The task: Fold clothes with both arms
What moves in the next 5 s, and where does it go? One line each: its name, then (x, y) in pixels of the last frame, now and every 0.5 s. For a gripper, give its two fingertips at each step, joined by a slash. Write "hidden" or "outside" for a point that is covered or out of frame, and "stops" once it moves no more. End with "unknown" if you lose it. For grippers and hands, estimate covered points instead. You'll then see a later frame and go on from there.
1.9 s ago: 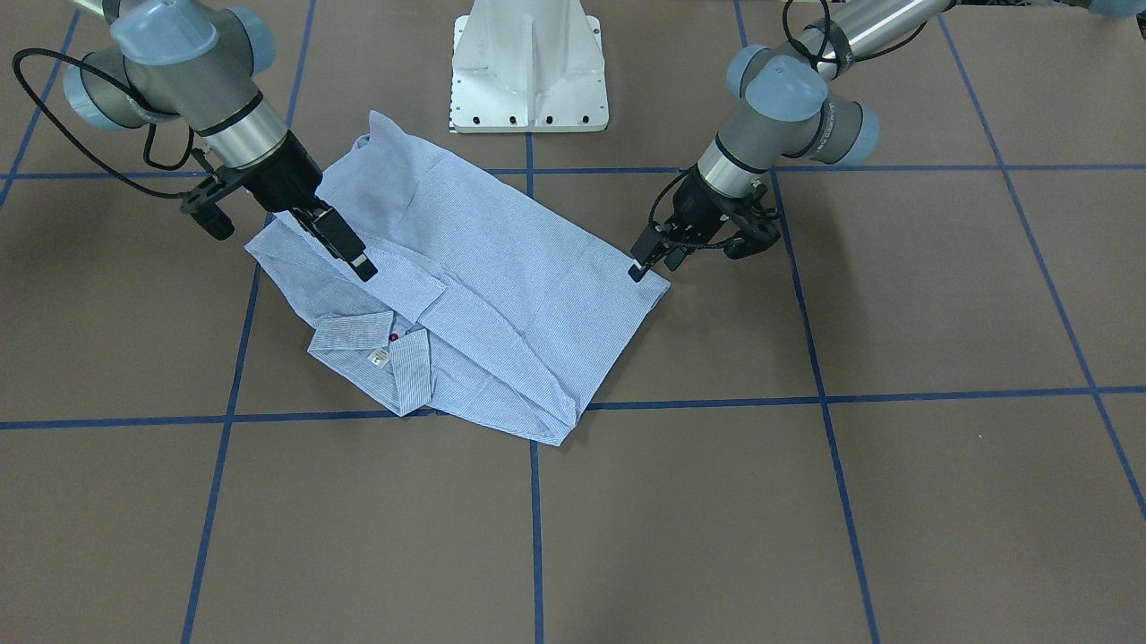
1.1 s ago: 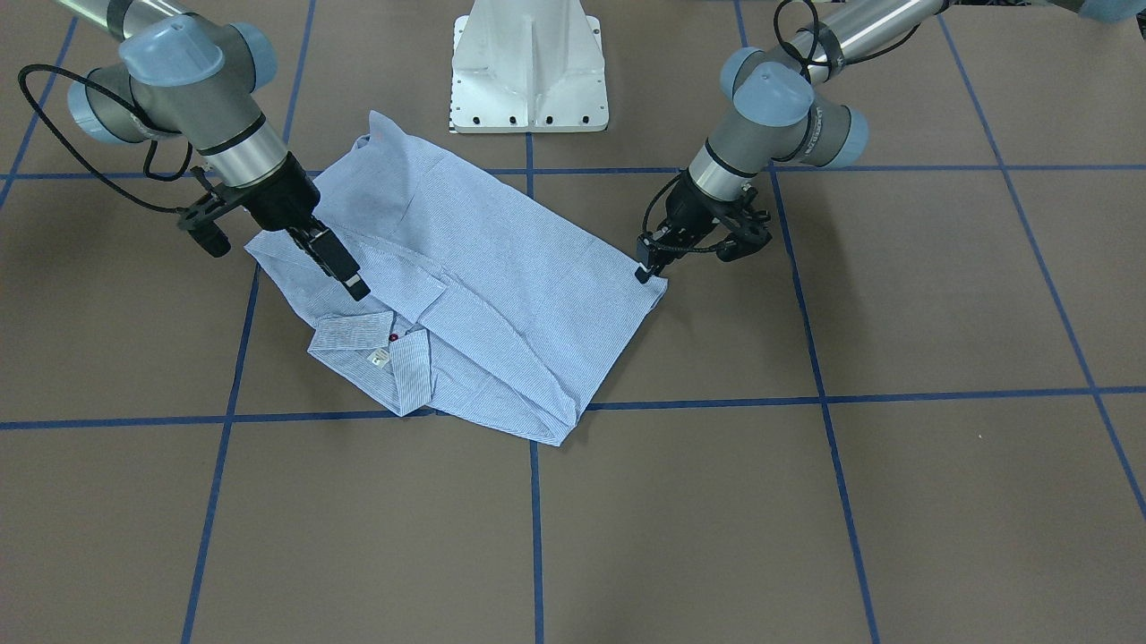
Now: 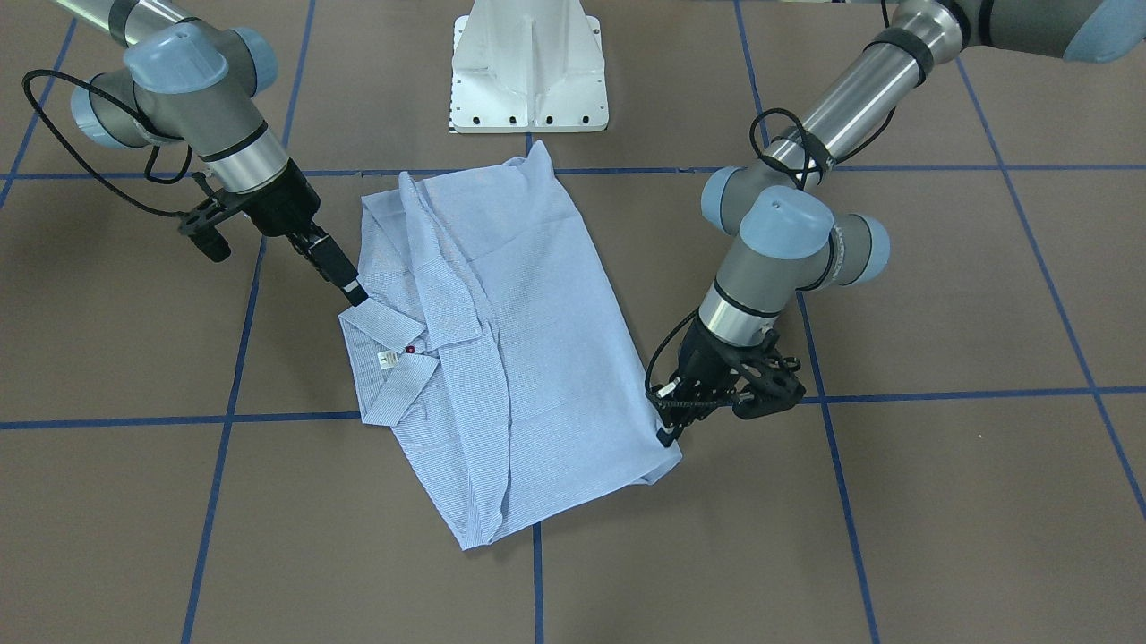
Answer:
light blue striped shirt: (501, 347) (511, 371) (521, 378) (530, 386) (530, 386) (530, 386) stops
robot's left gripper: (665, 437)/(665, 437) (675, 512)/(674, 513) (742, 481)/(702, 487) (783, 430)/(743, 433) (786, 427)/(747, 431) stops
robot's right gripper: (361, 302)/(335, 279) (365, 300)/(339, 278) (430, 274)/(397, 257) (497, 234)/(443, 228) (483, 223)/(425, 225) (442, 232)/(383, 234) (373, 222)/(310, 224) (391, 235)/(327, 234) (435, 272)/(372, 270) (448, 298)/(387, 299) (395, 329)/(329, 332)

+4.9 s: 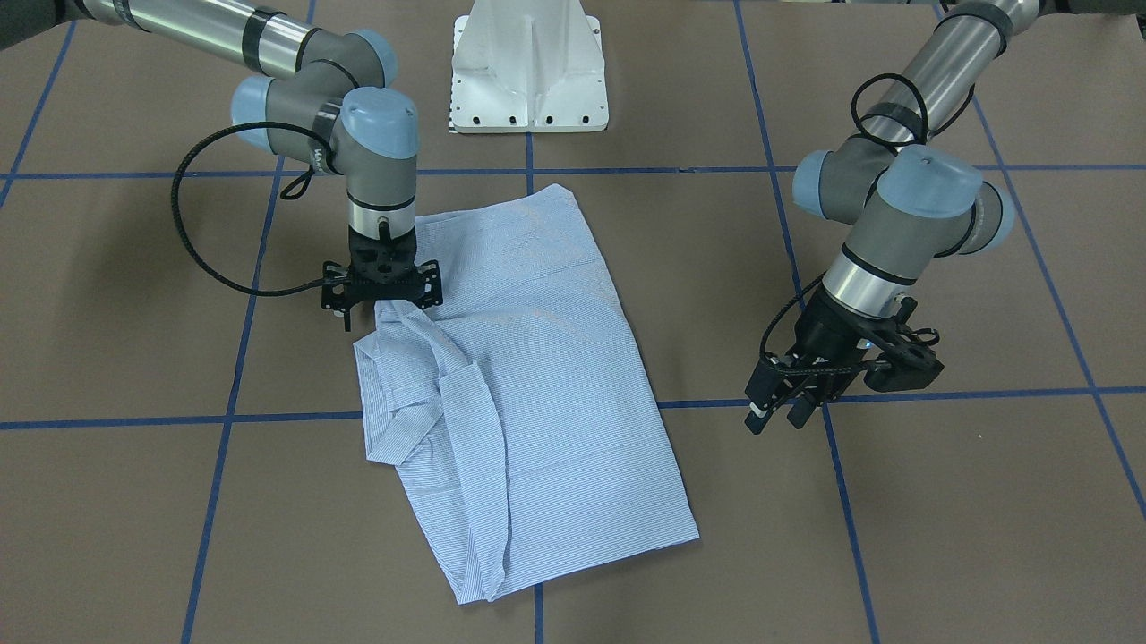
robot's left gripper: (792, 425)/(753, 430) (792, 424)/(753, 429) (792, 423)/(751, 427) (815, 376)/(776, 375) (814, 346)/(776, 341) (810, 335)/(771, 328) (808, 330)/(771, 323) (819, 313)/(783, 306) (835, 314)/(797, 310) (844, 306)/(807, 305) (845, 304)/(809, 304)
robot's right gripper: (418, 324)/(353, 326) (333, 309)/(265, 310) (328, 294)/(258, 296) (423, 347)/(353, 350) (435, 386)/(364, 392) (387, 431)/(315, 437) (358, 448)/(283, 457) (409, 438)/(334, 448) (461, 408)/(390, 421) (503, 369)/(438, 384) (483, 380)/(419, 395)

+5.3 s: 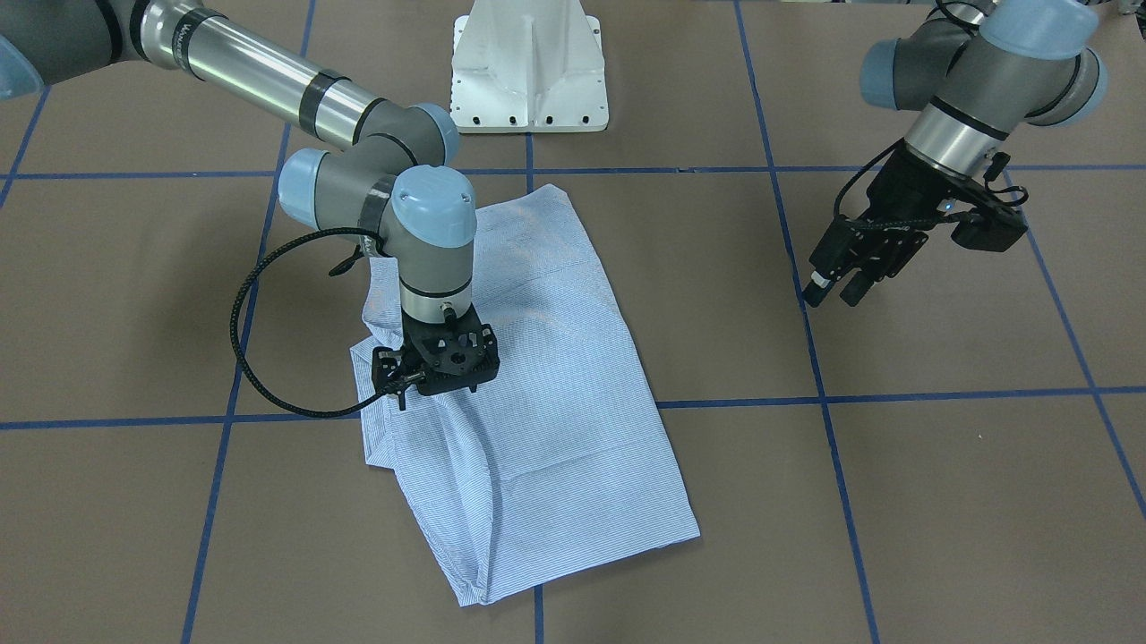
robot's right gripper: (469, 389)/(404, 405) (406, 423)/(337, 443) (337, 424)/(261, 446) (378, 357)/(304, 361) (426, 289)/(374, 271) (421, 264)/(389, 240) (417, 246)/(388, 222) (409, 244)/(383, 220) (410, 242)/(385, 221) (404, 239)/(394, 230) (402, 231)/(402, 231)

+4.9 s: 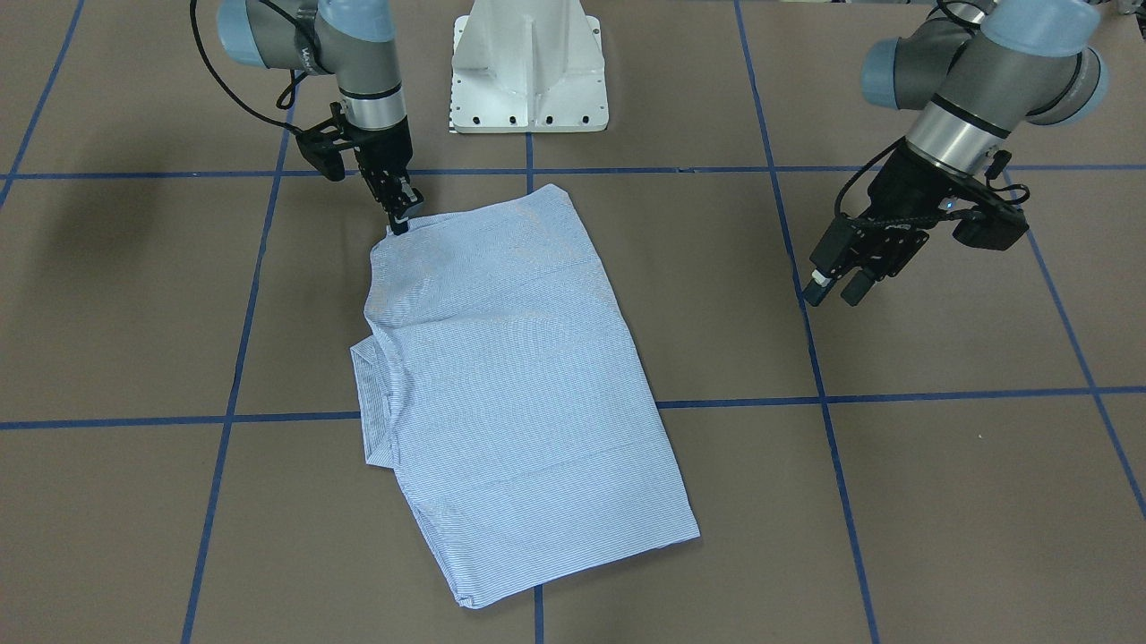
light blue striped shirt: (521, 395) (514, 382) (507, 369) (502, 355) (497, 340) stops
robot's left gripper: (846, 303)/(810, 303) (844, 300)/(810, 301) (809, 257)/(782, 259) (696, 197)/(675, 205) (624, 167)/(603, 177) (594, 152)/(572, 162) (583, 150)/(562, 159) (582, 158)/(564, 165) (578, 164)/(564, 171) (566, 164)/(566, 164) (558, 137)/(557, 137)
robot's right gripper: (401, 233)/(401, 233) (399, 223)/(399, 223) (406, 180)/(406, 179) (417, 157)/(417, 157) stops

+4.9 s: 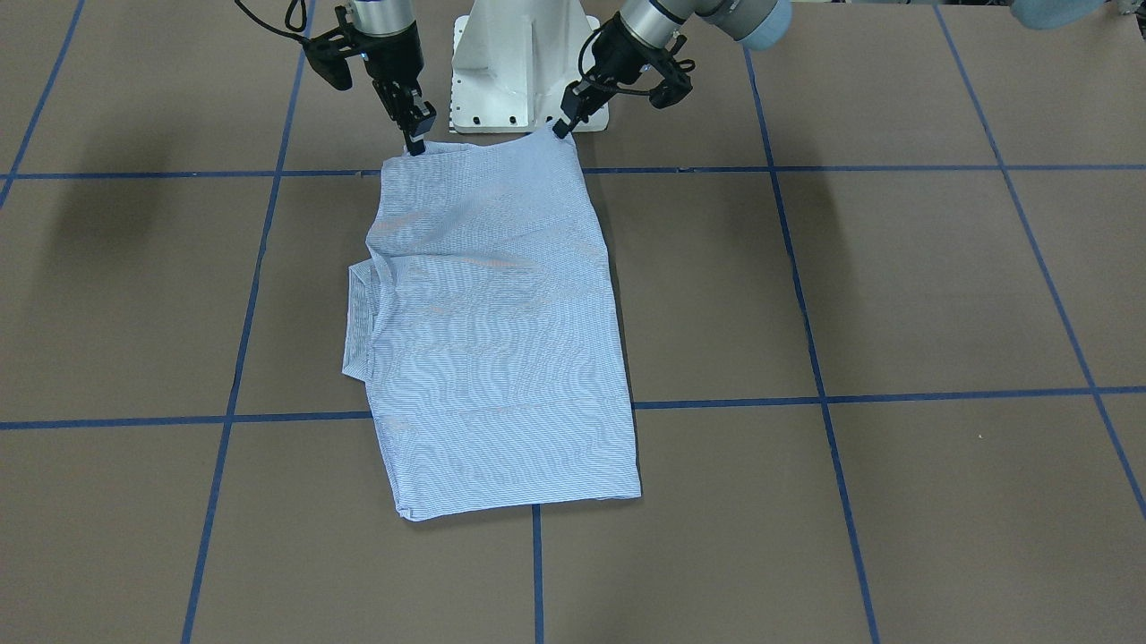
light blue striped shirt: (496, 329) (498, 358) (500, 386) (501, 414) (503, 442) (503, 455) stops
robot's left gripper: (557, 140)/(557, 140) (579, 176)/(579, 176) (621, 302)/(620, 302) (631, 449)/(631, 449) (632, 498)/(632, 499) (647, 517)/(634, 532) (678, 485)/(638, 515) (791, 427)/(735, 428) (1005, 374)/(930, 356) outside outside
robot's right gripper: (418, 154)/(418, 154) (405, 192)/(405, 192) (371, 302)/(371, 302) (390, 473)/(390, 472) (394, 510)/(394, 510) (394, 553)/(378, 532) (358, 582)/(314, 533) (178, 557)/(120, 526) outside outside outside

